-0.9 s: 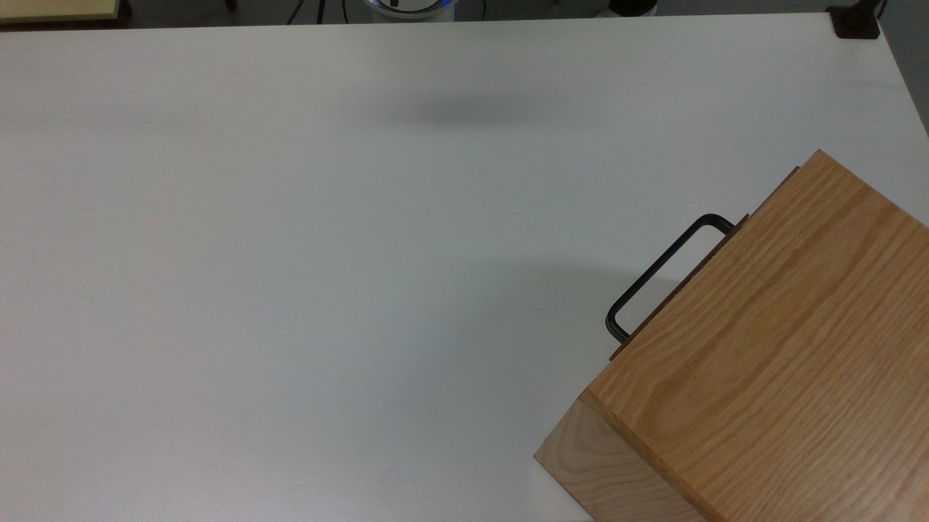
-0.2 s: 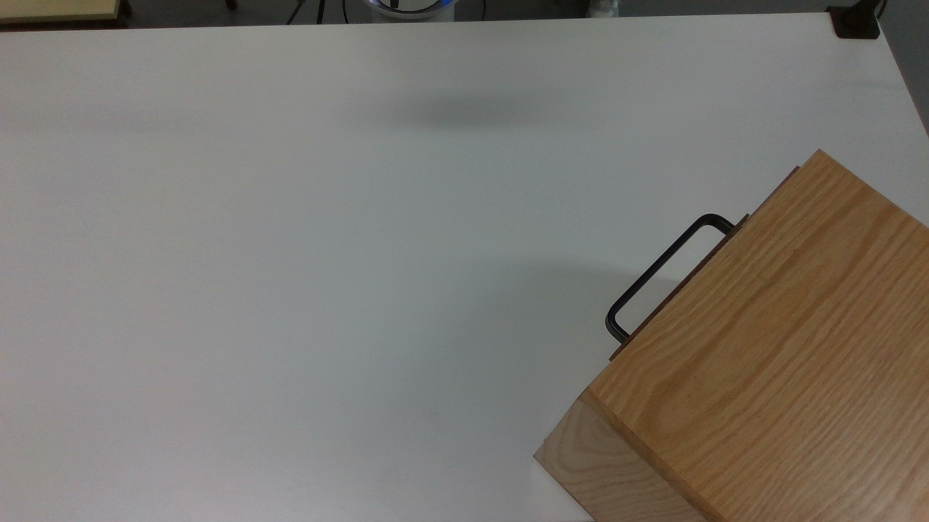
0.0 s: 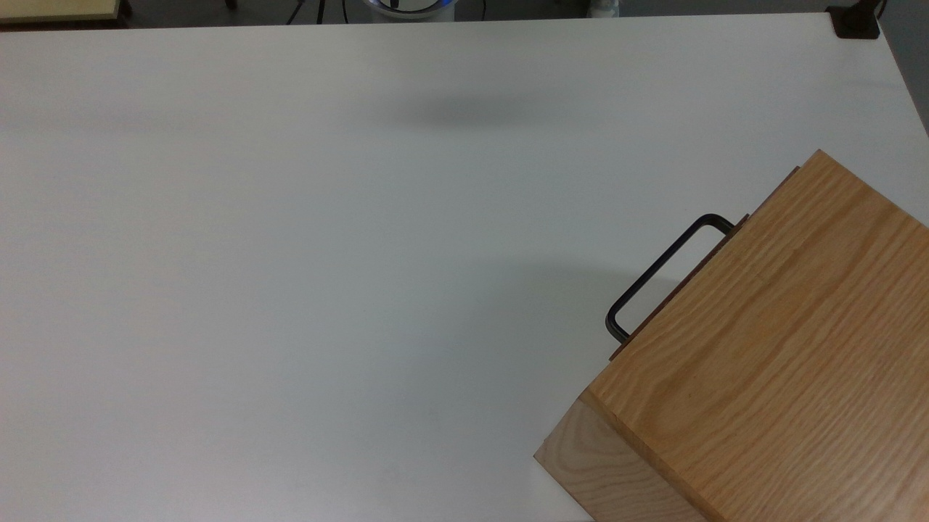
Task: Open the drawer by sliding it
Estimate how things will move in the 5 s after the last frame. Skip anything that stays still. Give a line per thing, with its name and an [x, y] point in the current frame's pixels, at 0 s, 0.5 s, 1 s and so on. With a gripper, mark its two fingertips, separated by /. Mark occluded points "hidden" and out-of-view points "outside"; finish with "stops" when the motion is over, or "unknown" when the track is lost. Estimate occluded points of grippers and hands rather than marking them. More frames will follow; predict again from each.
wooden drawer with black handle: [784, 377] [784, 377] [784, 377] [784, 377] [784, 377] [784, 377] [784, 377] [784, 377] [779, 373] [754, 352] [674, 286]
gripper: outside/[395, 5] [311, 3]/[395, 8] [311, 3]/[395, 8] [311, 6]/[394, 11] [355, 51]/[435, 57] [469, 146]/[539, 165] [567, 244]/[637, 262] [618, 269]/[680, 283] [648, 284]/[664, 288] [629, 270]/[639, 273] [540, 196]/[549, 199]

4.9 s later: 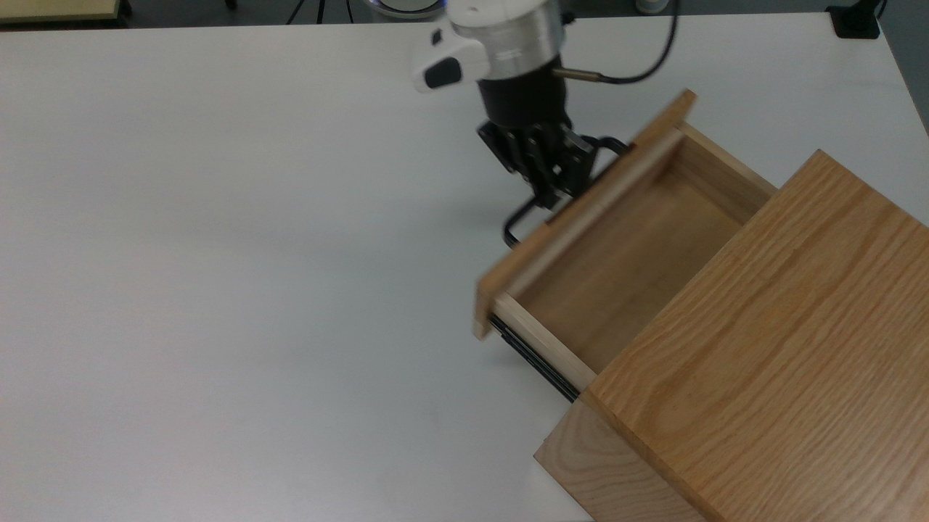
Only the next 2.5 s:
wooden drawer with black handle: [682, 293] [614, 238] [586, 213] [570, 204] stops
gripper: [552, 206]/[561, 209] [481, 150]/[489, 154] [453, 120]/[460, 124] [423, 106]/[446, 118] [378, 65]/[440, 97] [354, 18]/[419, 49]

